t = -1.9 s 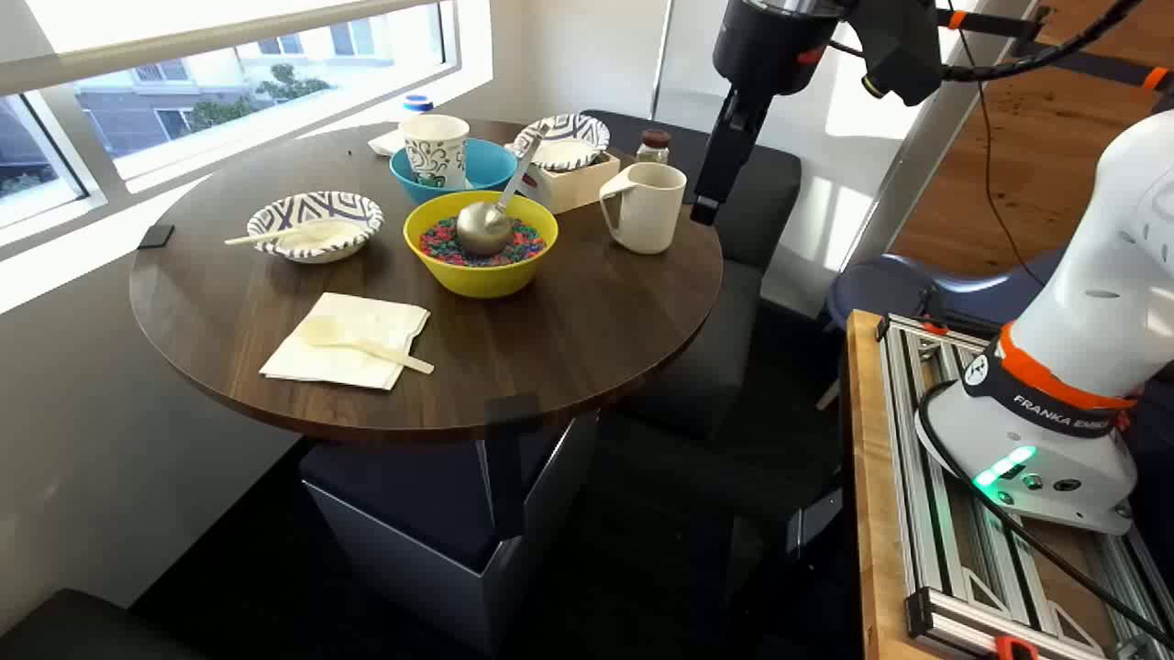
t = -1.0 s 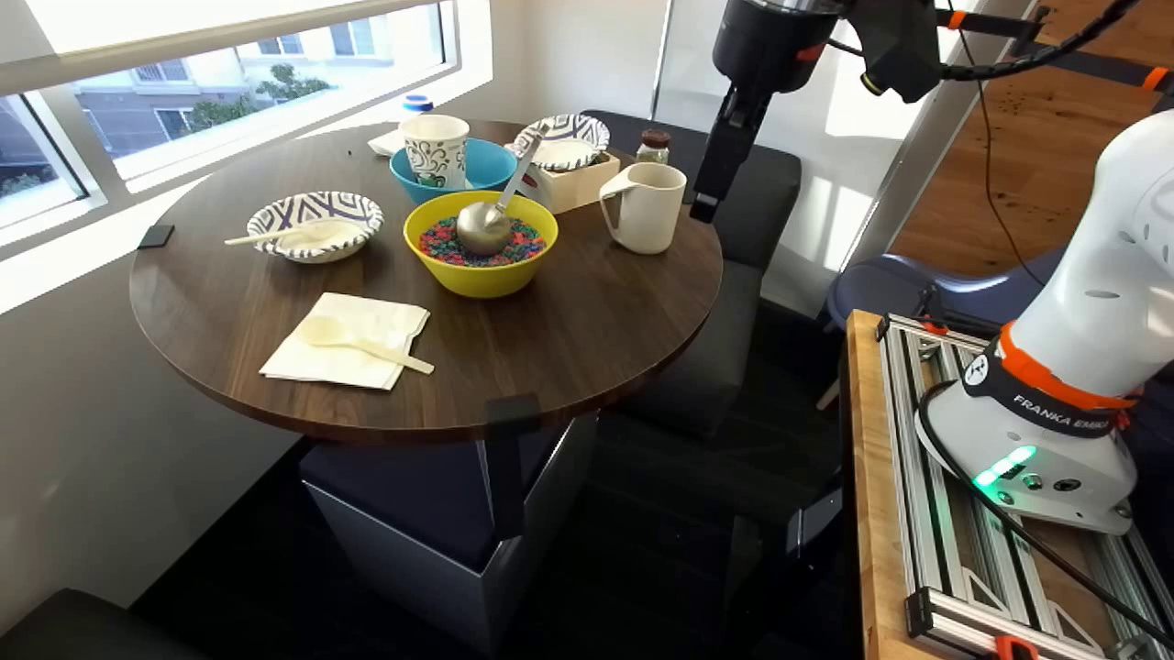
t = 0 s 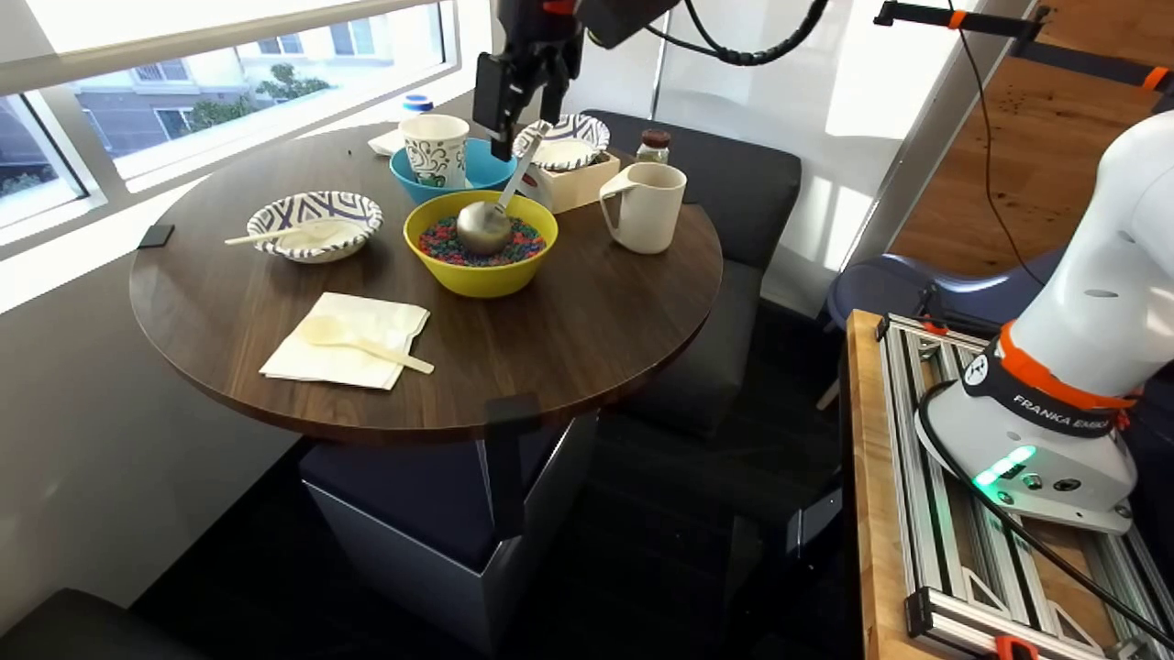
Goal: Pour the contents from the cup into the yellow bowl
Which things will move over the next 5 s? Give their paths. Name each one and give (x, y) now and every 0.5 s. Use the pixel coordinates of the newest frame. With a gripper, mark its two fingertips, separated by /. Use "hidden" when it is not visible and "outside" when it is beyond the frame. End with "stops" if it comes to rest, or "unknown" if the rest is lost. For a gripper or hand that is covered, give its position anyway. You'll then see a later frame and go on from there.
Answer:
patterned paper cup: (437, 158) (437, 158) (437, 158) (437, 158) (437, 158) (442, 149) (445, 96) (493, 56) (499, 103) (477, 134) (464, 174)
gripper: (548, 123)/(506, 159) (480, 103)/(436, 130) (444, 122)/(403, 146) (426, 133)/(395, 154) (421, 144)/(412, 151) (425, 134)/(423, 135) (421, 67)/(420, 67) (471, 9)/(469, 8) (478, 52)/(476, 51) (461, 87)/(459, 84) (459, 133)/(457, 131)

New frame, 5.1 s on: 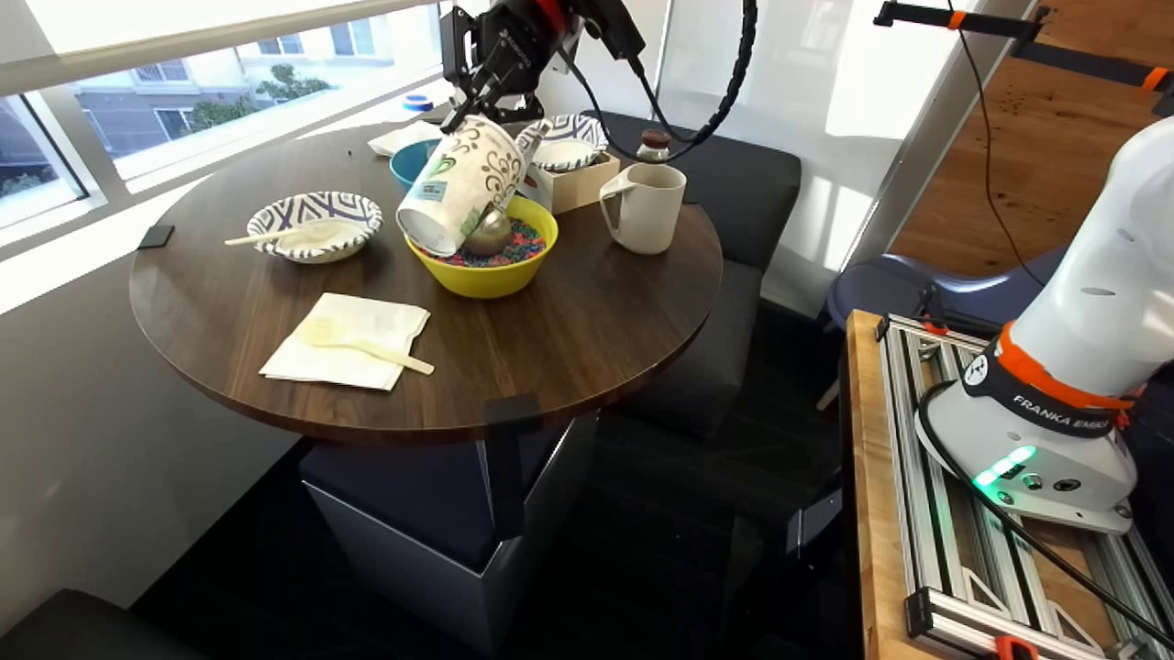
patterned paper cup: (460, 185) (462, 186) (464, 188) (464, 188) (441, 177) (418, 166) (399, 157) (406, 162) (410, 157) (416, 151) (418, 136)
gripper: (455, 142)/(453, 139) (444, 138)/(441, 135) (464, 147)/(462, 145) (464, 149)/(463, 146) (450, 168)/(449, 166) (424, 145)/(423, 142) (417, 120)/(416, 117) (423, 136)/(422, 133) (427, 125)/(426, 122) (435, 121)/(434, 117) (436, 109)/(435, 106)

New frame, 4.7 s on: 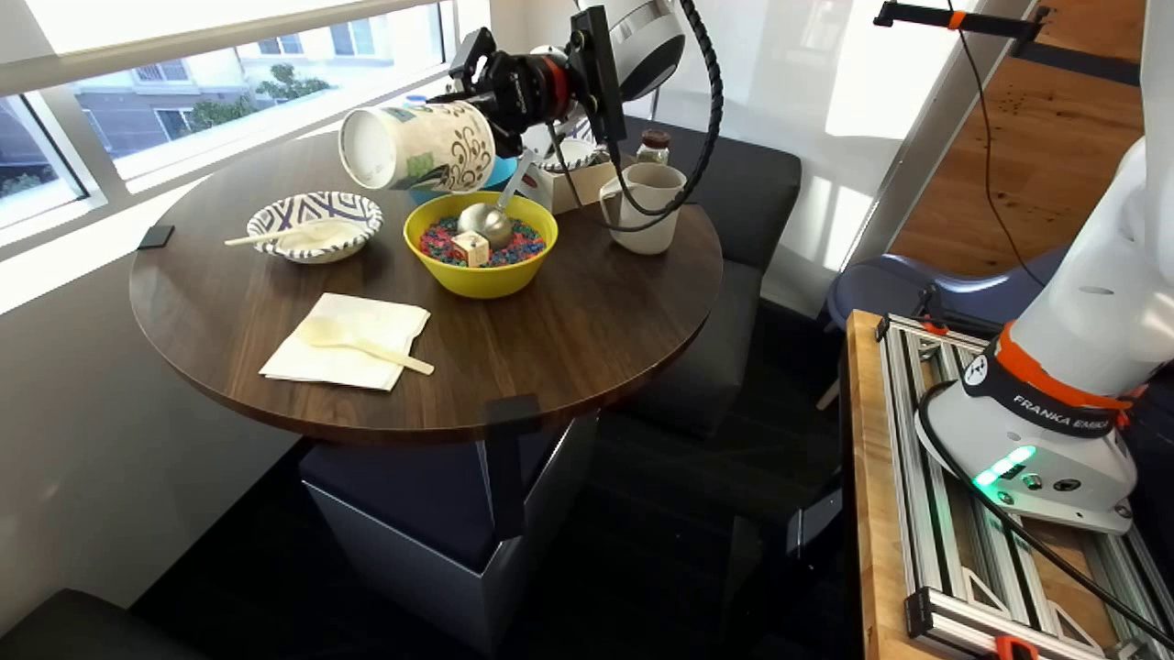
patterned paper cup: (418, 147) (418, 127) (422, 113) (432, 108) (447, 131) (477, 127) (493, 60) (475, 43) (379, 99) (318, 156) (306, 193)
gripper: (437, 117)/(436, 114) (436, 95)/(435, 92) (428, 79)/(427, 75) (400, 1)/outside (433, 90)/(430, 88) (439, 102)/(437, 101) outside outside (348, 29)/(346, 28) (274, 127)/(272, 127) (265, 172)/(264, 173)

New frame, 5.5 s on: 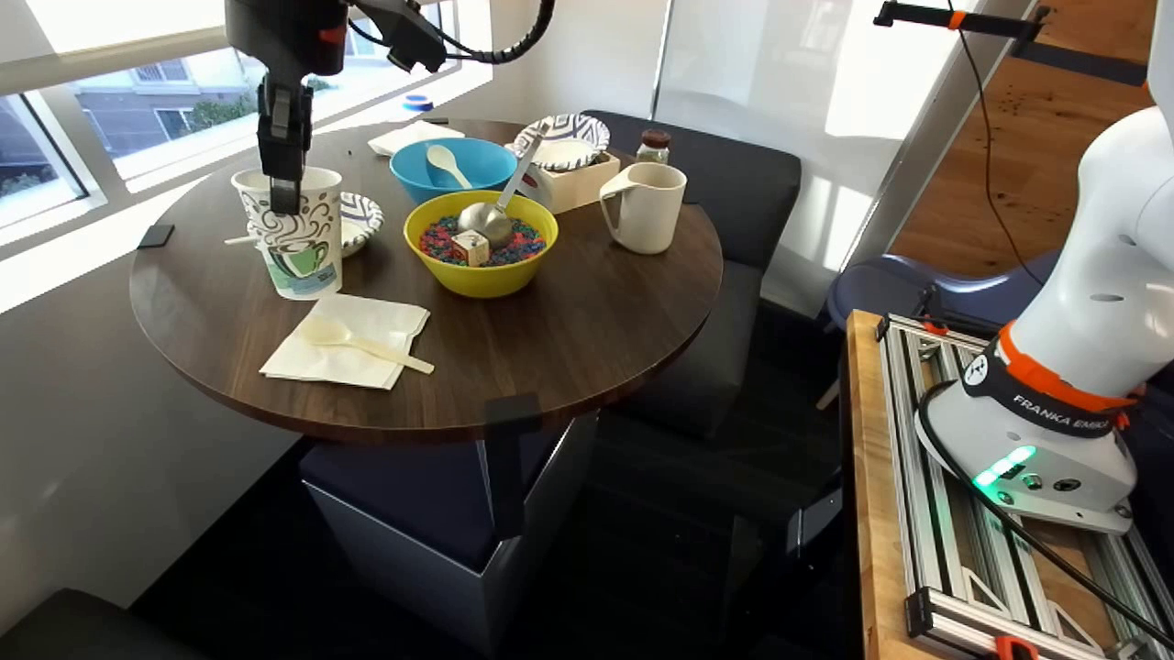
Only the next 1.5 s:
patterned paper cup: (293, 233) (291, 241) (286, 249) (279, 255)
gripper: (288, 210)/(288, 211) (300, 227)/(300, 229) (287, 234)/(287, 236) (272, 230)/(279, 245)

